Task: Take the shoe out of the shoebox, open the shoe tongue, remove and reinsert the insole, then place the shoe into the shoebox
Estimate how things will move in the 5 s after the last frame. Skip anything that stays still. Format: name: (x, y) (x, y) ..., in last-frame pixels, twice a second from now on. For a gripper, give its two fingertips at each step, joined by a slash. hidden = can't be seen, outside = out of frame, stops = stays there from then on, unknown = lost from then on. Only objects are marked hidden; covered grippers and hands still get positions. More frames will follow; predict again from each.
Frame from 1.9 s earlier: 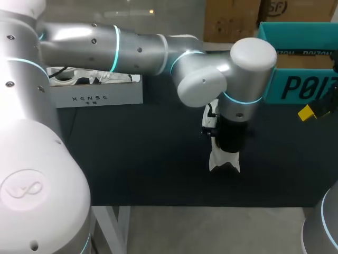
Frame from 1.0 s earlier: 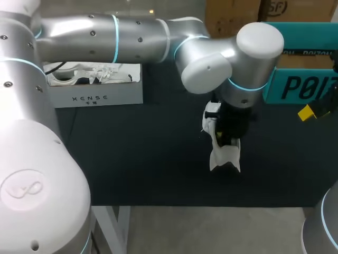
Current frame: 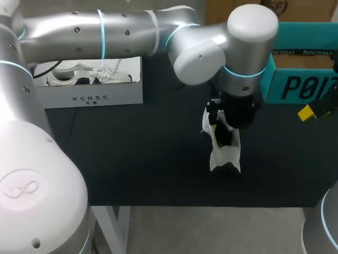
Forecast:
robot's left gripper: (242, 124)/(216, 127) (234, 101)/(208, 103) (224, 101)/(218, 101) (226, 129)/(226, 129) (226, 127)/(226, 127) (228, 132)/(219, 137) (235, 125)/(212, 141) (229, 137)/(216, 159) (225, 145)/(221, 169) (227, 141)/(223, 165) (231, 146)/(228, 167)

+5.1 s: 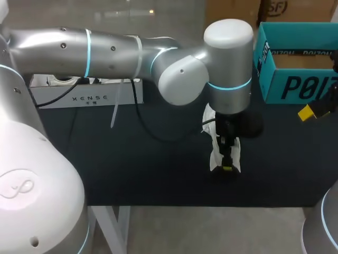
white sneaker: (222, 138) (222, 138) (222, 138) (226, 133) (226, 116) (205, 100) (178, 86) (171, 85) (145, 73) (122, 61) (115, 58)
robot's left gripper: (231, 148)/(229, 169) (231, 152)/(230, 173) (230, 158)/(230, 172) (230, 164)/(230, 167) (218, 152)/(217, 154) (179, 130)/(177, 131) (149, 111)/(146, 113) (148, 112)/(145, 113) (98, 88)/(95, 89) (70, 73)/(67, 74) (67, 76)/(64, 77)

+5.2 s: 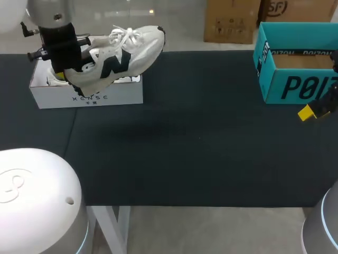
white sneaker: (115, 58) (93, 60) (53, 44) (59, 37) (67, 33) (77, 38) (85, 50) (90, 54) (91, 57) stops
robot's left gripper: (67, 76)/(64, 77) (41, 63)/(38, 64) (3, 41)/(0, 41) (12, 32)/(9, 32) (25, 31)/(22, 30) (35, 35)/(33, 34) (45, 46)/(43, 46) (53, 52)/(50, 52) (56, 54)/(53, 54) (61, 49)/(41, 47) (57, 49)/(32, 50)

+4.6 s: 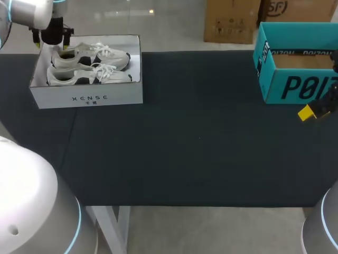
white sneaker: (89, 79) (89, 79) (89, 79) (89, 79) (89, 79) (89, 79) (89, 79) (92, 78) (90, 74) (93, 64) (121, 67)
robot's left gripper: (62, 48)/(40, 46) (56, 51)/(31, 51) (56, 72)/(30, 75) (55, 72)/(30, 76) (55, 72)/(31, 74) (60, 76)/(36, 79) (61, 75)/(39, 78) (56, 79)/(50, 79) (52, 73)/(49, 74) (49, 56)/(46, 57) (75, 50)/(72, 50)

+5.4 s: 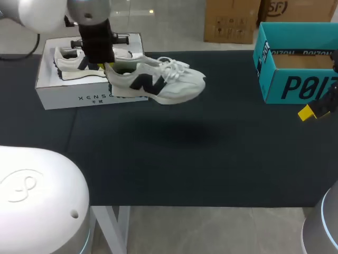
white sneaker: (154, 81) (187, 104) (202, 120) (206, 130) stops
robot's left gripper: (109, 68)/(106, 68) (145, 94)/(142, 94) (163, 112)/(161, 112) (165, 121)/(162, 121) (165, 127)/(163, 127) (172, 116)/(158, 119) (156, 101)/(133, 114) (121, 100)/(104, 119) (116, 105)/(98, 126) (119, 107)/(103, 129) (121, 117)/(110, 142)

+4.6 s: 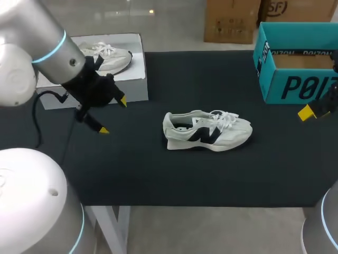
robot's left gripper: (122, 108)/(106, 131) (120, 117)/(110, 143) (126, 117)/(116, 142) (126, 124)/(120, 149) (135, 126)/(131, 150) (144, 124)/(140, 146) (155, 124)/(152, 145) (164, 123)/(162, 143) (167, 122)/(165, 143) (172, 125)/(170, 145) (170, 125)/(169, 145)

